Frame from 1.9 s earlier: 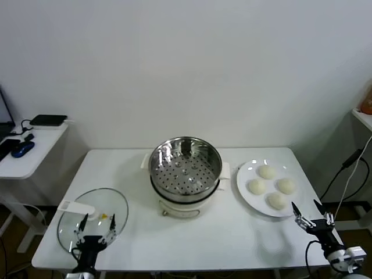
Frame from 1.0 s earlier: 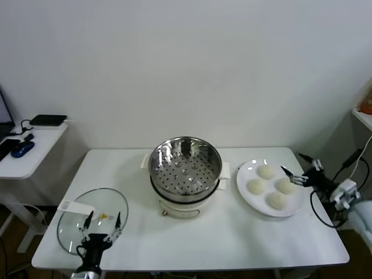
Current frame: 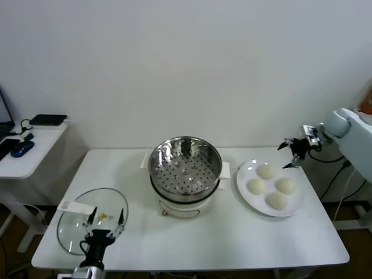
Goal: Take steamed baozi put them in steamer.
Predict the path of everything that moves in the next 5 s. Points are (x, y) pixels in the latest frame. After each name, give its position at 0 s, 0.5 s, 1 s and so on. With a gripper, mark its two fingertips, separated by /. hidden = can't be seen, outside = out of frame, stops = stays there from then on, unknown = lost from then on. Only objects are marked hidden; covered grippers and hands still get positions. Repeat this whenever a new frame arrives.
white baozi: (266, 171) (266, 171) (266, 171) (266, 171) (266, 171) (266, 171) (266, 171) (267, 171) (267, 164) (254, 148) (231, 142)
robot's right gripper: (280, 148)/(285, 166) (278, 151)/(284, 168) (271, 157)/(276, 174) (270, 161)/(275, 178) (268, 161)/(272, 178) (268, 164)/(271, 179) (267, 164)/(270, 179) (268, 164)/(271, 178) (267, 157)/(272, 171) (252, 139)/(261, 152) (218, 126)/(231, 137)

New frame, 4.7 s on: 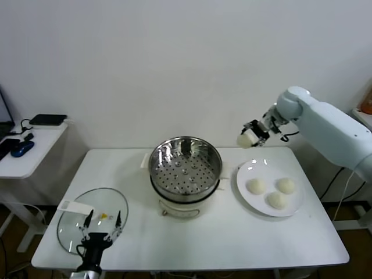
white baozi: (245, 141) (221, 144) (197, 146) (190, 151) (188, 155) stops
robot's right gripper: (239, 131)/(249, 144) (208, 128)/(222, 138) (188, 140)/(203, 146) (183, 149)/(199, 153) (180, 151)/(197, 156) (181, 149)/(200, 155) (198, 137)/(217, 148) (237, 142)/(249, 160) (251, 160)/(259, 178) (256, 173)/(263, 190) (258, 175)/(263, 192)

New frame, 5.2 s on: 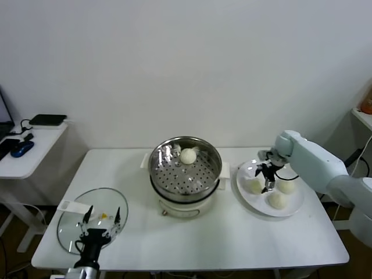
white baozi: (256, 186) (256, 186) (255, 185) (256, 183) (243, 158) (225, 139) (193, 143) (173, 158) (168, 166) (168, 169) (169, 172)
robot's right gripper: (257, 175)/(262, 192) (255, 177)/(260, 193) (255, 178)/(260, 193) (255, 175)/(260, 189) (249, 152)/(253, 167) (225, 128)/(229, 144) (192, 135)/(196, 151) (172, 152)/(176, 167) (167, 159)/(171, 174) (167, 161)/(172, 176) (170, 157)/(175, 175)

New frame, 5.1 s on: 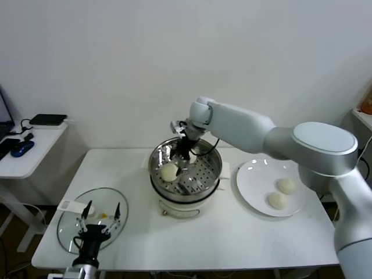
white baozi: (277, 201) (277, 201) (277, 201) (277, 201) (277, 201) (277, 201) (277, 201) (277, 199) (276, 189) (260, 162) (230, 151)
robot's right gripper: (171, 157)/(177, 174) (196, 145)/(204, 163) (244, 153)/(255, 172) (267, 172)/(278, 191) (274, 185)/(285, 203) (273, 189)/(283, 207) (273, 191)/(283, 208) (273, 192)/(282, 207) (273, 186)/(283, 200) (256, 158)/(271, 169) (224, 142)/(243, 149)

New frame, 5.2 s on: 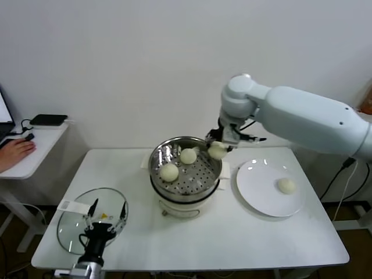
white baozi: (217, 151) (197, 170) (188, 183) stops
robot's right gripper: (212, 147)/(231, 152) (188, 168)/(207, 170) (179, 182)/(198, 183) (180, 185)/(199, 186) (178, 186)/(201, 187) (180, 180)/(203, 181) (196, 157)/(218, 166) (241, 142)/(253, 161) (278, 156)/(288, 175) (293, 167)/(301, 185) (290, 175)/(296, 192)

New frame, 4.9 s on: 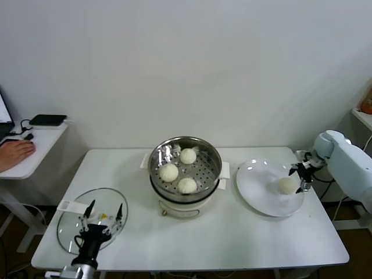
white baozi: (286, 185) (286, 185) (286, 185) (286, 185) (289, 182) (271, 155) (238, 140) (209, 146) (200, 157) (203, 163) (205, 167)
robot's right gripper: (291, 174)/(297, 192) (287, 176)/(292, 194) (285, 177)/(290, 194) (285, 178)/(289, 193) (287, 176)/(291, 191) (276, 154)/(281, 169) (242, 129)/(247, 144) (210, 135)/(214, 151) (199, 151)/(203, 167) (205, 158)/(208, 173) (205, 159)/(209, 175)

